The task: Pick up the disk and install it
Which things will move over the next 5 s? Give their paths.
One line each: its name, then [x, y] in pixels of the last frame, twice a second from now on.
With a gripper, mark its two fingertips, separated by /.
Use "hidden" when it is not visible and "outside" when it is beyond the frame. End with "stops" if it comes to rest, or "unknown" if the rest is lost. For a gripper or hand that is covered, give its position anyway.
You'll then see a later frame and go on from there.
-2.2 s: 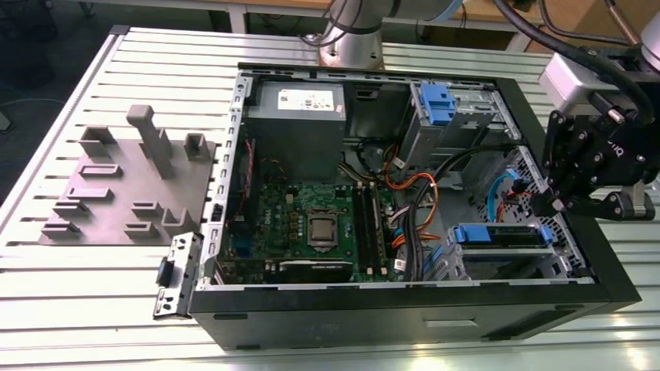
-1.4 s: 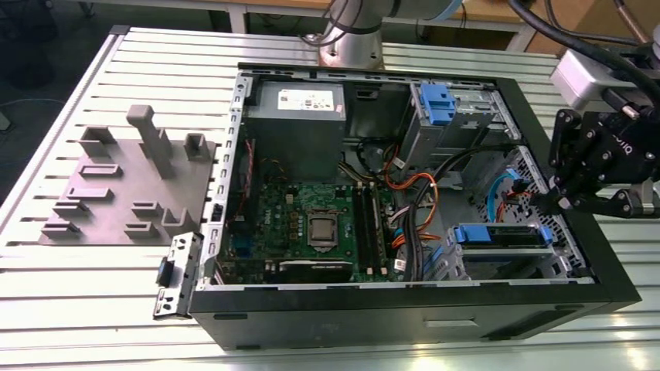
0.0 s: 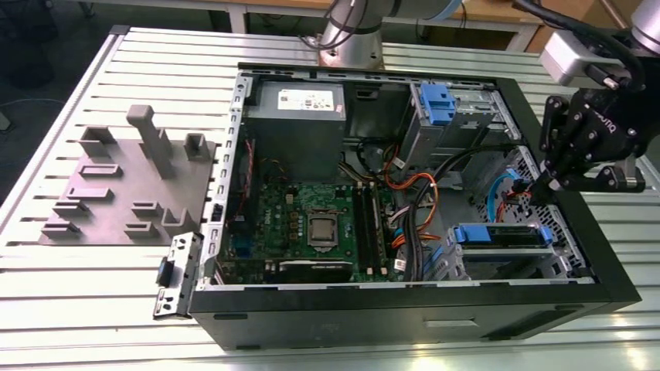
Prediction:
gripper: [540, 192]/[541, 193] [540, 192]/[541, 192] [540, 192]/[540, 193] [537, 190]/[542, 198] [535, 190]/[541, 201] [533, 193]/[539, 203] [533, 196]/[539, 206] [535, 200]/[537, 205] [530, 200]/[533, 205] [526, 201]/[529, 205] [525, 205]/[527, 210]

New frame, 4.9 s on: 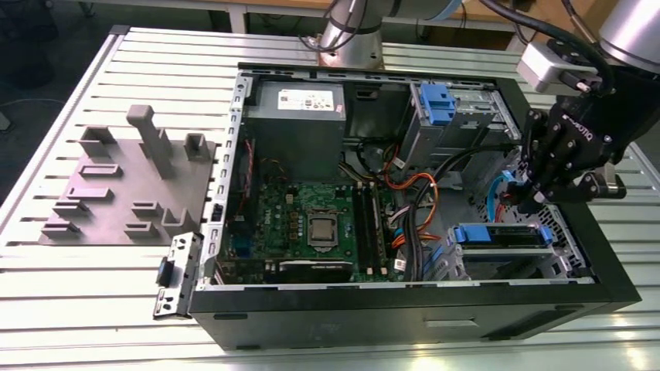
gripper: [525, 204]/[527, 208] [526, 210]/[528, 214] [523, 216]/[526, 220] [520, 219]/[523, 224] [518, 221]/[521, 225] stops

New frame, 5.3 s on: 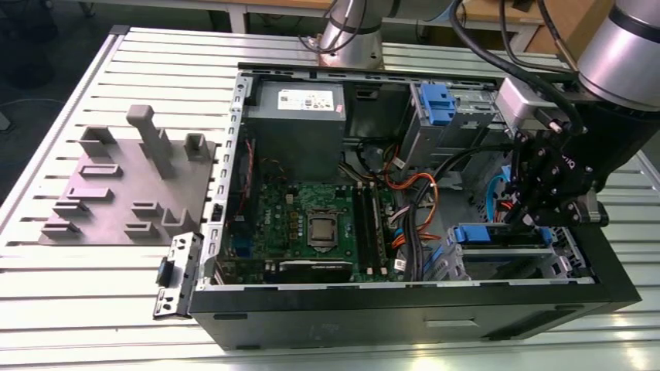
gripper: [515, 224]/[517, 229] [516, 219]/[521, 229] [520, 215]/[525, 225] [522, 220]/[522, 220] [522, 220]/[522, 220] [522, 220]/[522, 220] [522, 220]/[522, 220] [515, 220]/[516, 220] [509, 220]/[509, 220] [512, 210]/[512, 210] [514, 199]/[514, 200]

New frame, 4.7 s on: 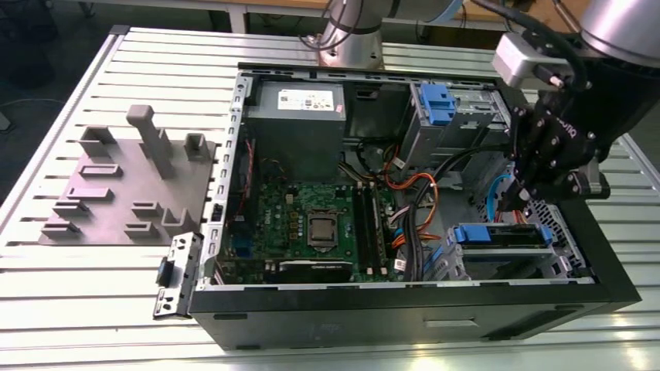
gripper: [512, 205]/[513, 206] [516, 195]/[516, 196] [516, 186]/[516, 186] [514, 181]/[515, 181] [518, 181]/[518, 182] [514, 178]/[520, 187] [512, 177]/[520, 192] [509, 180]/[518, 195] [509, 185]/[515, 194] [511, 192]/[514, 196] [510, 199]/[512, 203]

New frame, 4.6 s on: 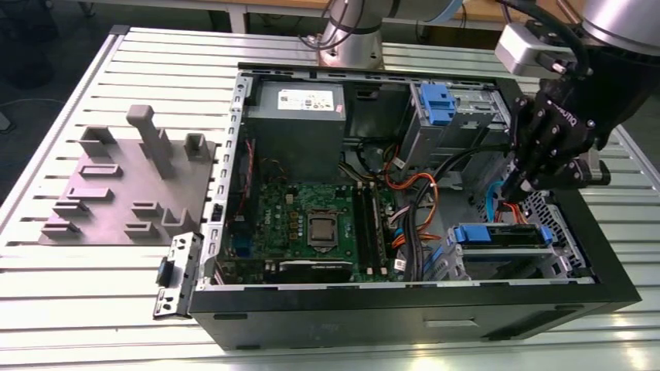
gripper: [512, 194]/[514, 198] [509, 200]/[511, 204] [507, 208]/[509, 213] [506, 213]/[508, 218] [504, 213]/[506, 217] [505, 214]/[507, 219] [506, 218]/[508, 223] [506, 220]/[509, 224] stops

